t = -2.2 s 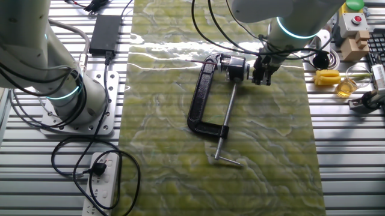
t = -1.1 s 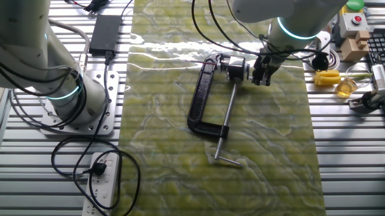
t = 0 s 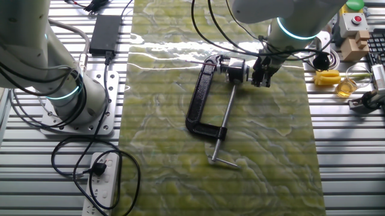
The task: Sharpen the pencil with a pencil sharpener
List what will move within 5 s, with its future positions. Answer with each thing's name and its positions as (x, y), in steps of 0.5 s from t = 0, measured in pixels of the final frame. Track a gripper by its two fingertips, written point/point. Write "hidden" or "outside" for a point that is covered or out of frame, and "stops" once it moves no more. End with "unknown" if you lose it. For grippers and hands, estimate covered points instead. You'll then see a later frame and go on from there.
black C-clamp: (211, 109) (210, 109) (210, 109) (210, 109) (210, 109) (209, 109) (211, 107) (215, 103) (218, 98) (221, 95) (221, 95)
hand-crank pencil sharpener: (235, 68) (235, 69) (235, 69) (234, 69) (234, 69) (234, 68) (233, 66) (232, 63) (232, 58) (232, 54) (232, 54)
red pencil: (202, 63) (202, 64) (202, 64) (202, 64) (202, 64) (202, 64) (201, 63) (200, 61) (200, 58) stops
robot gripper: (256, 85)/(267, 86) (256, 87)/(267, 87) (256, 87)/(266, 88) (255, 86)/(266, 88) (255, 86)/(266, 88) (254, 85)/(266, 87) (254, 82)/(266, 83) (254, 76)/(265, 77) (254, 70)/(265, 70) (253, 66)/(265, 66) (254, 66)/(265, 65)

